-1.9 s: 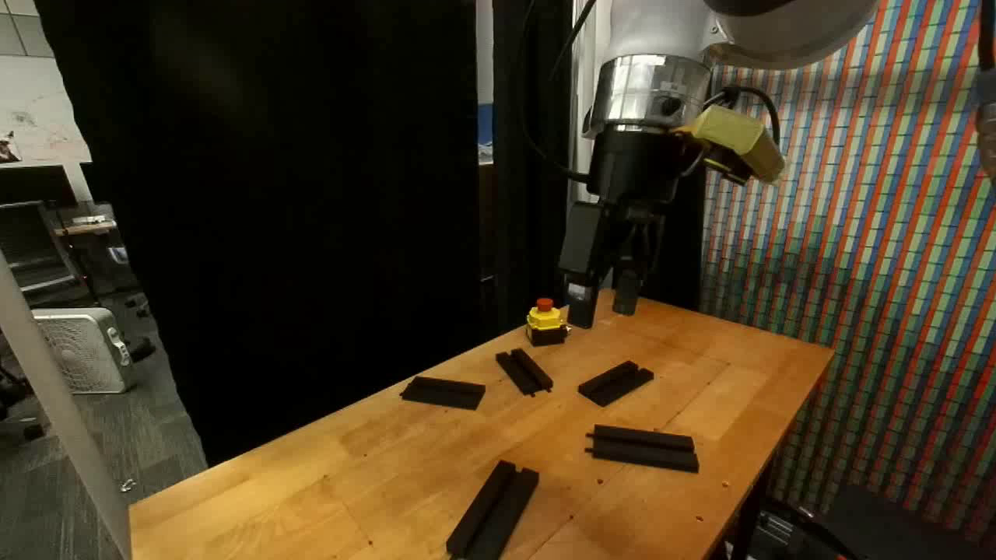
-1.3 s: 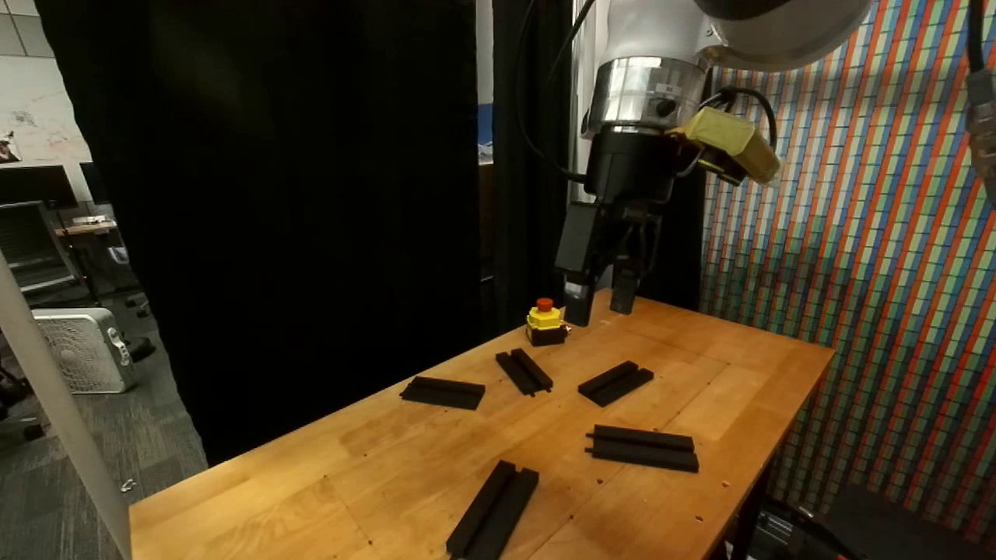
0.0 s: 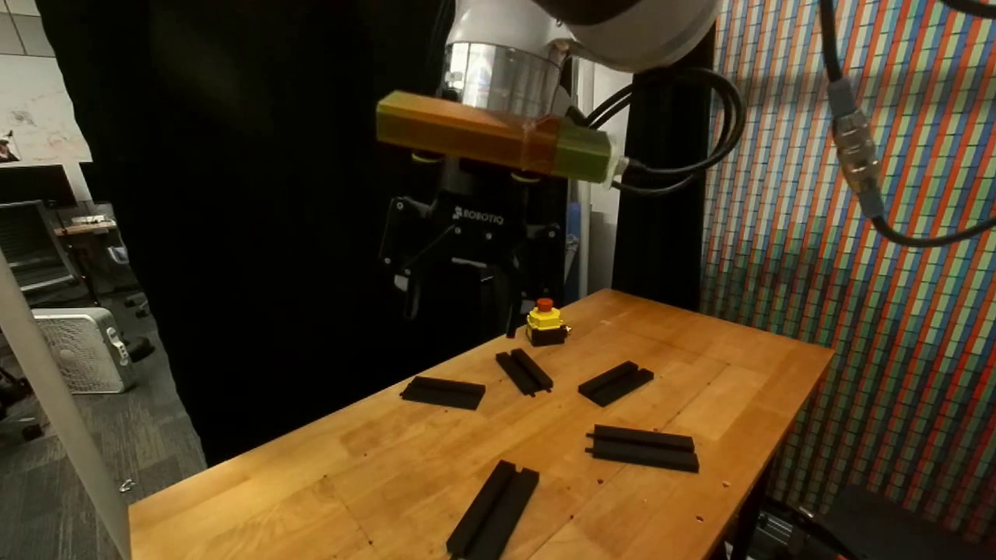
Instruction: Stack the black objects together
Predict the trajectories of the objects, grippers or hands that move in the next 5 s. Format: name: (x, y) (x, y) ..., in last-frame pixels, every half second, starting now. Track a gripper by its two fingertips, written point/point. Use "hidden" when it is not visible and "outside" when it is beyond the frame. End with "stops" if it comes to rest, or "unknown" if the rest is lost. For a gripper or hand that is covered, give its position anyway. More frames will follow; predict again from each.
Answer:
black grooved track piece: (493, 512) (493, 512) (493, 512) (493, 512) (493, 512) (493, 512) (493, 512) (493, 512) (484, 508) (475, 473) (458, 385)
gripper: (508, 330)/(416, 313) (519, 383)/(440, 365) (517, 434)/(446, 414) (536, 462)/(470, 444) (542, 476)/(481, 457) (535, 497)/(476, 476) (525, 508)/(468, 485) (520, 521)/(464, 498) (505, 520)/(464, 503) (501, 483)/(461, 468) (481, 393)/(444, 380)

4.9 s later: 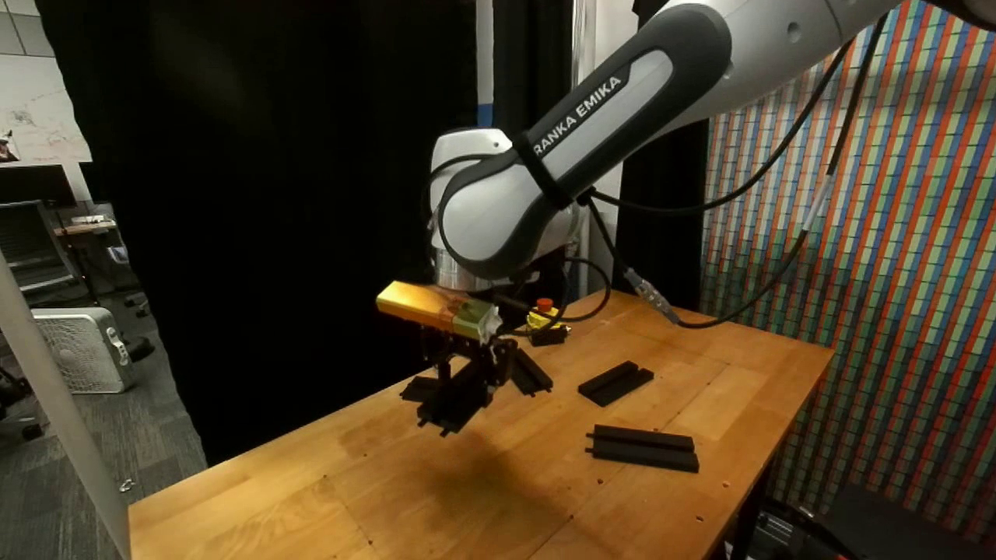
black grooved track piece: (461, 392) (444, 336) (433, 292) (409, 309) (386, 326) (372, 343) (377, 359) (394, 368) (423, 360) (433, 355) (436, 369)
gripper: (486, 403)/(448, 389) (467, 350)/(436, 335) (433, 315)/(419, 297) (373, 332)/(378, 311) (356, 344)/(369, 322) (363, 354)/(375, 332) (370, 373)/(382, 350) (383, 383)/(393, 360) (424, 371)/(433, 350) (428, 365)/(435, 343) (430, 380)/(438, 359)

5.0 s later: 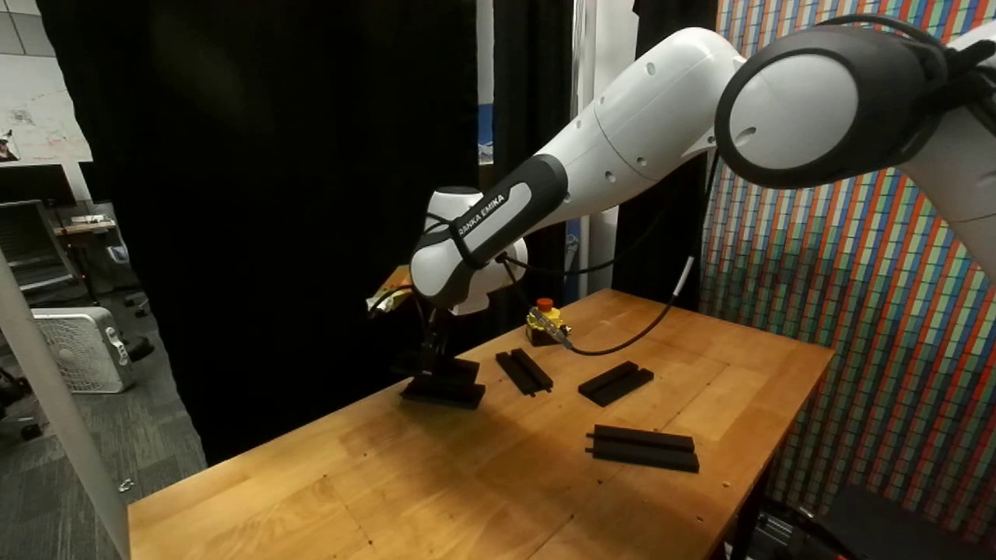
black grooved track piece: (436, 369) (453, 369) (446, 372) (442, 378) (444, 383) (440, 383) (431, 391) (421, 400) stops
black grooved track piece: (444, 392) (444, 392) (444, 392) (444, 392) (444, 392) (441, 393) (431, 399) (421, 406) stops
gripper: (430, 380)/(438, 359) (448, 379)/(454, 360) (440, 381)/(446, 362) (437, 388)/(443, 370) (441, 394)/(447, 376) (436, 393)/(442, 375) (424, 400)/(433, 382) (408, 410)/(423, 393) (407, 406)/(425, 390) stops

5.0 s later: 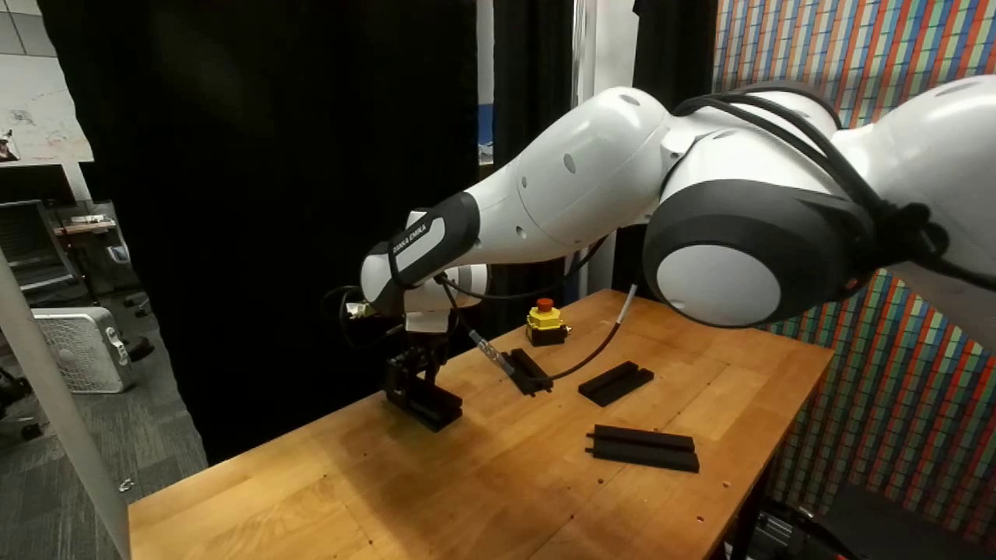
gripper: (407, 402)/(430, 387) (414, 405)/(437, 389) (407, 401)/(430, 385) (404, 401)/(427, 385) (392, 404)/(423, 381) (391, 379)/(421, 356) (440, 339)/(469, 318) (493, 343)/(522, 324) (494, 365)/(527, 349) (500, 383)/(534, 367) (509, 377)/(543, 361)

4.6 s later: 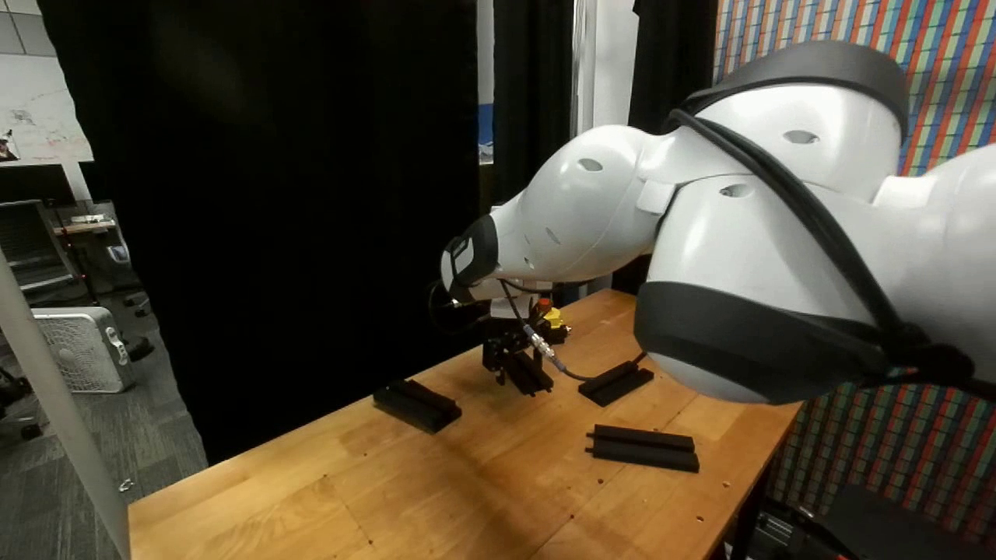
black grooved track piece: (524, 372) (524, 372) (524, 372) (524, 372) (524, 372) (524, 371) (523, 371) (521, 370) (503, 354) (455, 318) (403, 324)
gripper: (504, 383)/(538, 367) (508, 376)/(541, 360) (505, 383)/(538, 367) (509, 387)/(542, 371) (509, 382)/(542, 366) (512, 381)/(545, 365) (517, 385)/(549, 369) (517, 384)/(541, 371) (504, 366)/(523, 349) (456, 329)/(470, 311) (408, 339)/(421, 321)

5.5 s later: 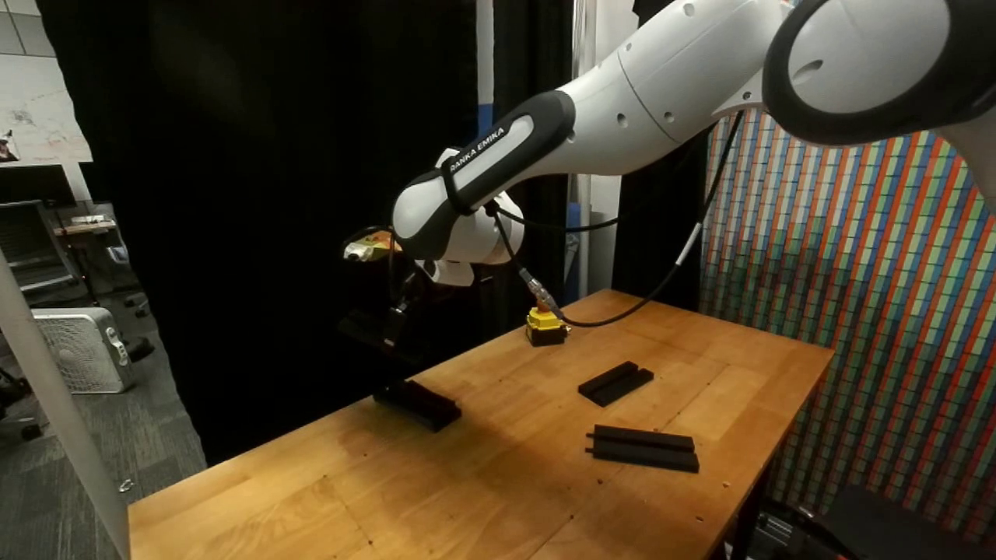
black grooved track piece: (384, 339) (374, 362) (391, 378) (409, 392) (408, 391) (406, 391) (414, 389) (405, 388) (405, 390) (409, 391) (414, 389)
gripper: (390, 353)/(405, 337) (376, 375)/(397, 362) (388, 399)/(412, 386) (407, 404)/(431, 390) (401, 402)/(425, 388) (399, 405)/(424, 390) (408, 398)/(432, 384) (404, 397)/(427, 381) (393, 399)/(417, 383) (405, 404)/(429, 388) (411, 399)/(438, 381)

